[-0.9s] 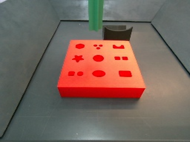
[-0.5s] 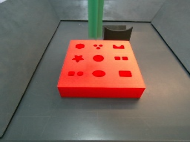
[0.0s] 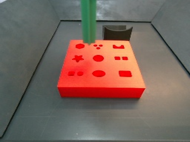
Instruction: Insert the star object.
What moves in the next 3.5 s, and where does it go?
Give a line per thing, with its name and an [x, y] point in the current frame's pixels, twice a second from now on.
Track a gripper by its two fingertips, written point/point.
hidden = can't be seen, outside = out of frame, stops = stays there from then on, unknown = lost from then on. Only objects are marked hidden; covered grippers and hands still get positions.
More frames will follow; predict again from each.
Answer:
green star-shaped peg: [89, 17] [83, 23] [76, 28] [75, 33] [77, 36] [77, 40] [77, 45] [77, 48]
gripper: outside [91, 8]/[77, 7] [82, 17]/[68, 15] [81, 24]/[68, 21] [84, 26]/[71, 23] [86, 28]/[73, 25] [84, 38]/[72, 35] [83, 41]/[72, 37]

